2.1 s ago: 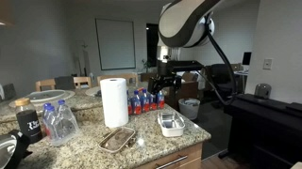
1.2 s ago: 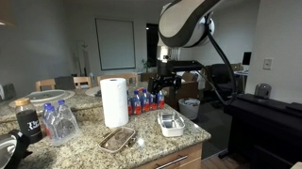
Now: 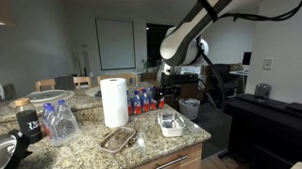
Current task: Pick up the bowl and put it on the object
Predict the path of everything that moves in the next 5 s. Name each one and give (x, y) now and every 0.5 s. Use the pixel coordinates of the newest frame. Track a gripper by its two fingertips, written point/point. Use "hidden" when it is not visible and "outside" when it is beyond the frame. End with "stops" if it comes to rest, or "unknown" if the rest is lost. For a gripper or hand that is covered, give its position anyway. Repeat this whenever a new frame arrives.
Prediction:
gripper: (172, 105)/(157, 107) (168, 108)/(155, 110) (168, 107)/(154, 110) (167, 108)/(153, 110) (161, 112)/(148, 114) (162, 124)/(149, 127) (175, 128)/(161, 131) (170, 122)/(157, 125) (163, 118)/(150, 122) (160, 121)/(147, 126) (162, 128)/(149, 133)

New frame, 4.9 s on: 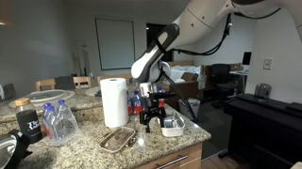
white rectangular metal bowl: (171, 124) (171, 124) (171, 124) (171, 125) (170, 127) (170, 131) (176, 133) stops
gripper: (162, 128)/(149, 133) (162, 127)/(149, 132) (167, 126)/(154, 131) (164, 129)/(149, 133) (163, 137)/(151, 141) (164, 142)/(160, 144) (168, 143)/(167, 144) (172, 136)/(171, 136) (170, 135)/(169, 136) (172, 132)/(162, 135) (168, 132)/(158, 135)

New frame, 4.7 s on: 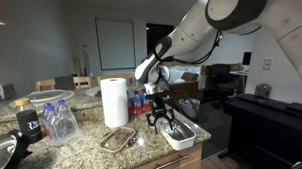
white rectangular metal bowl: (178, 135) (177, 135) (175, 136) (179, 133) (181, 125) (181, 111) (171, 98) (160, 86) (143, 81) (126, 77) (112, 79)
gripper: (172, 131)/(158, 134) (165, 136)/(159, 137) (163, 138)/(161, 138) (168, 135)/(166, 135) (171, 127)/(169, 127) (170, 113)/(168, 113) (162, 98)/(160, 98) (151, 89)/(149, 90) (139, 83)/(138, 84) (124, 79)/(123, 80) (105, 77)/(104, 78)

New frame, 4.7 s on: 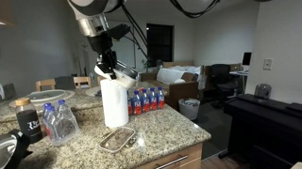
white rectangular metal bowl: (117, 75) (108, 82) (100, 90) (93, 97) (90, 112) (91, 131) (103, 136) (117, 132) hidden hidden (116, 133)
gripper: (116, 77)/(115, 78) (98, 82)/(98, 83) (98, 98)/(98, 99) (102, 99)/(103, 100) (99, 114)/(100, 115) (99, 135)/(101, 136) (113, 140)/(114, 141) (125, 133)/(126, 134) (126, 130)/(128, 131) (118, 129)/(120, 130) (117, 130)/(119, 131)

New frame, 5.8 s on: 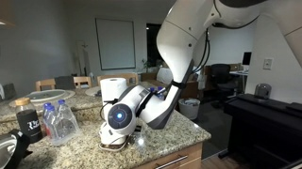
white rectangular metal bowl: (117, 131) (119, 129) (119, 126) (117, 122) (112, 120) (108, 122) (108, 127) (109, 133) (114, 133) (122, 132) (127, 127)
gripper: (127, 128)/(129, 129) (132, 127)/(133, 127) (133, 127)/(135, 127) (130, 123)/(131, 123) (124, 120)/(126, 121) (121, 123)/(123, 123) (121, 126)/(123, 127) (121, 131)/(122, 131) (126, 131)/(128, 132) (130, 132)/(131, 133) (137, 129)/(138, 130)

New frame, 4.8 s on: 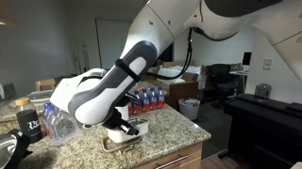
white rectangular metal bowl: (128, 131) (126, 121) (120, 125) (114, 131) (119, 135) (121, 136) stops
gripper: (136, 131)/(137, 132) (134, 122)/(135, 123) (121, 125)/(121, 126) (119, 132)/(120, 133) (123, 137)/(124, 138) (126, 137)/(127, 138) (126, 135)/(127, 136) (126, 134)/(126, 135) (124, 131)/(125, 137) (122, 128)/(124, 138) (118, 127)/(122, 137)

